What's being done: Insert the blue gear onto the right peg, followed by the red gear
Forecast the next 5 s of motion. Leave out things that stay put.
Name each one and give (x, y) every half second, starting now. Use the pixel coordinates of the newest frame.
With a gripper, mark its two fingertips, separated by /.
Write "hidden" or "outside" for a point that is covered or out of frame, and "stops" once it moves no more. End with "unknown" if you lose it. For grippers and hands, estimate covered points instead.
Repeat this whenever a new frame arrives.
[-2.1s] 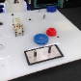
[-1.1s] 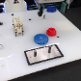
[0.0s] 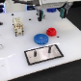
blue gear: (41, 39) (41, 39) (41, 39) (41, 39) (41, 39) (41, 39) (41, 39) (41, 39) (42, 39) (42, 38) (45, 38)
gripper: (36, 18)/(60, 17) (36, 22)/(57, 21) (33, 26)/(55, 24) (26, 34)/(50, 32) (25, 37)/(48, 35) (24, 38)/(48, 36) (22, 43)/(45, 41) (22, 44)/(45, 42) (24, 44)/(44, 42) (28, 42)/(43, 40) (31, 41)/(47, 39)

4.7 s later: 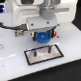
blue gear: (43, 37) (47, 38) (50, 39) (50, 43) (51, 46) (51, 46) (50, 48) (50, 52) stops
gripper: (29, 41)/(44, 39) (32, 41)/(49, 40) (34, 42)/(52, 40) (35, 49)/(53, 46) (35, 51)/(53, 49) (35, 51)/(53, 49) (35, 54)/(53, 51) (35, 58)/(52, 56) (35, 55)/(57, 52) (36, 41)/(62, 38) (40, 33)/(63, 30)

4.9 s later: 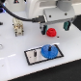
red gear: (51, 33) (51, 33) (51, 33) (52, 33) (54, 30) (59, 27) (61, 26) (58, 30) (57, 38) (56, 45) (55, 46)
gripper: (40, 34)/(63, 31) (40, 32)/(61, 30) (40, 38)/(59, 35) (40, 38)/(59, 36) (46, 38)/(55, 37) (50, 31)/(60, 29) (53, 29)/(63, 28) (48, 32)/(60, 31) (46, 41)/(59, 39) (44, 50)/(57, 49) (43, 52)/(56, 51)

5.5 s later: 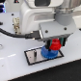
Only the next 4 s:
red gear: (55, 45) (54, 46) (54, 46) (54, 46) (53, 46) (53, 45) (52, 44) (51, 47) (51, 50)
gripper: (43, 50)/(56, 48) (42, 51)/(55, 50) (42, 51)/(54, 49) (42, 52)/(54, 50) (41, 51)/(53, 49) (41, 51)/(53, 50) (39, 49)/(52, 47) (38, 55)/(50, 53) (38, 56)/(51, 55)

